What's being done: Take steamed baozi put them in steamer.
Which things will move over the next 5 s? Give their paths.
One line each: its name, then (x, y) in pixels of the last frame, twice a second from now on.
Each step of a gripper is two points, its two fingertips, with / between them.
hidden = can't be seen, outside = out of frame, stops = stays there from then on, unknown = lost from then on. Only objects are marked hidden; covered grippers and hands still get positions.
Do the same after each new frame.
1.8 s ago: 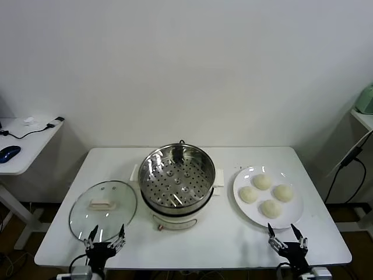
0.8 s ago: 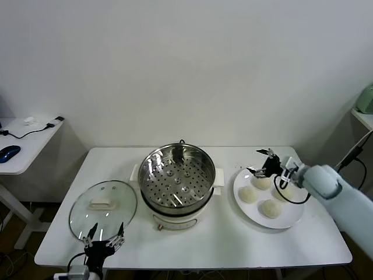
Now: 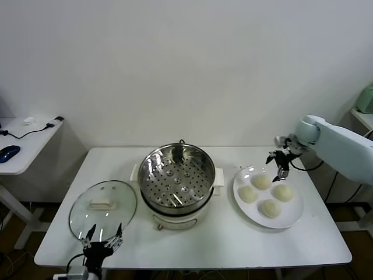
white steamed baozi: (262, 181) (262, 181) (261, 181) (252, 156) (196, 147) (186, 156) (179, 163) stops
robot's left gripper: (94, 224)/(119, 223) (96, 226)/(121, 225) (98, 227)/(123, 227) (99, 226)/(124, 226) (101, 224)/(126, 224) (101, 225)/(126, 226) (101, 223)/(126, 224) (101, 224)/(126, 224) (102, 222)/(127, 223) (101, 222)/(126, 223) (99, 223)/(124, 224)
robot's right gripper: (268, 166)/(275, 184) (264, 172)/(269, 189) (263, 175)/(266, 187) (243, 142)/(249, 154) (187, 148)/(201, 157) (177, 160)/(192, 163) (173, 162)/(188, 165) (171, 153)/(192, 159) (225, 133)/(241, 149) (262, 171)/(270, 191) (254, 183)/(257, 202)

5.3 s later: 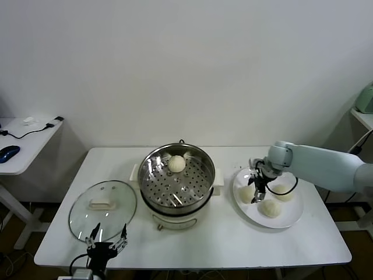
white steamed baozi: (248, 194) (246, 187) (232, 159) (184, 154) (163, 172) (158, 176) stops
robot's left gripper: (99, 223)/(124, 223) (99, 224)/(125, 224) (102, 219)/(128, 221) (101, 216)/(127, 218) (101, 218)/(127, 219) (101, 218)/(128, 220) (103, 216)/(129, 218) (102, 216)/(128, 218) (101, 222)/(127, 223) stops
robot's right gripper: (250, 186)/(253, 203) (250, 183)/(252, 195) (231, 144)/(233, 158) (180, 152)/(182, 167) (163, 168)/(164, 182) (161, 168)/(162, 188) (196, 148)/(200, 169) (264, 166)/(270, 187) (274, 192)/(279, 213) (272, 199)/(276, 218) (270, 198)/(274, 214)

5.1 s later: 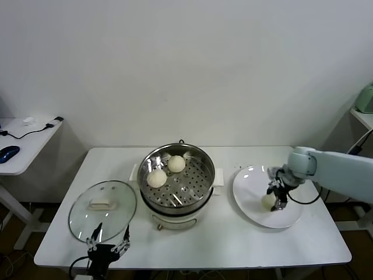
white steamed baozi: (270, 202) (235, 197) (199, 193) (178, 191) (176, 193) (174, 196) stops
white steamed baozi: hidden hidden hidden (283, 192) (283, 192) (283, 192) (283, 192) (283, 192) (283, 192) (282, 187) (247, 171)
robot's right gripper: (269, 192)/(274, 208) (226, 141)/(235, 157) (177, 172)/(194, 180) (168, 196)/(187, 199) (167, 190)/(191, 194) (234, 148)/(252, 163) (287, 164)/(298, 183) (290, 179)/(297, 198) (286, 185)/(291, 203) (285, 183)/(289, 198) (258, 148)/(262, 164)

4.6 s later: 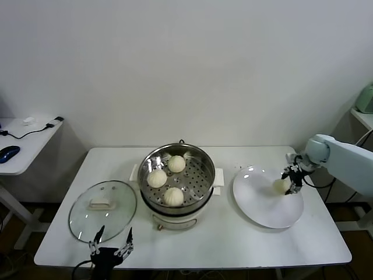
white steamed baozi: (282, 185) (239, 167) (200, 159) (198, 177) (195, 178) stops
robot's left gripper: (103, 226)/(130, 227) (105, 221)/(132, 223) (103, 219)/(131, 222) (102, 220)/(130, 222) (100, 220)/(128, 221) (101, 218)/(128, 220) (99, 215)/(126, 216) (95, 207)/(122, 208) (82, 205)/(111, 207) (77, 204)/(98, 214) (91, 200)/(101, 211)
robot's right gripper: (284, 179)/(288, 194) (247, 141)/(250, 157) (206, 153)/(209, 171) (203, 170)/(205, 187) (199, 166)/(201, 187) (199, 139)/(198, 160) (235, 101)/(221, 117) (266, 117)/(247, 127) (294, 190)/(272, 191) (294, 206)/(271, 206) (293, 203)/(270, 203)

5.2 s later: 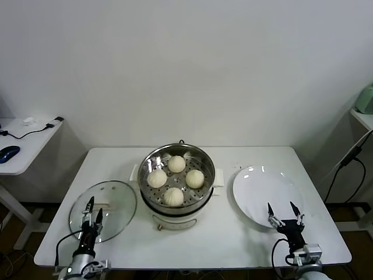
glass lid with white handle: (103, 211) (103, 211) (103, 211) (96, 207) (101, 186) (121, 173) (161, 172) (179, 173) (176, 175) stops
robot's left gripper: (92, 197)/(101, 209) (92, 191)/(98, 201) (94, 195)/(96, 198) (89, 192)/(90, 193) (71, 168)/(72, 169) (110, 152)/(111, 154) (152, 152)/(152, 153) (169, 152)/(170, 154) (168, 156)/(168, 158) (167, 155)/(167, 158) (165, 152)/(170, 166)
robot's right gripper: (293, 203)/(270, 203) (293, 202)/(270, 203) (289, 200)/(266, 201) (289, 193)/(266, 195) (288, 188)/(264, 190) (287, 191)/(263, 194) (289, 195)/(266, 197) (293, 196)/(270, 198) (295, 195)/(271, 196) (294, 194)/(270, 196) (291, 193)/(267, 195)

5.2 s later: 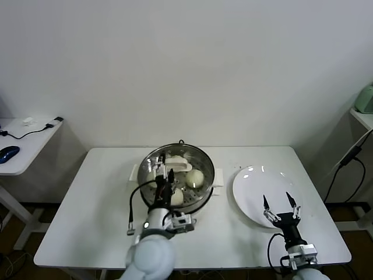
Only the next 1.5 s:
robot's left gripper: (162, 152)/(170, 169) (121, 153)/(145, 165) (90, 178)/(116, 180) (81, 193)/(106, 192)

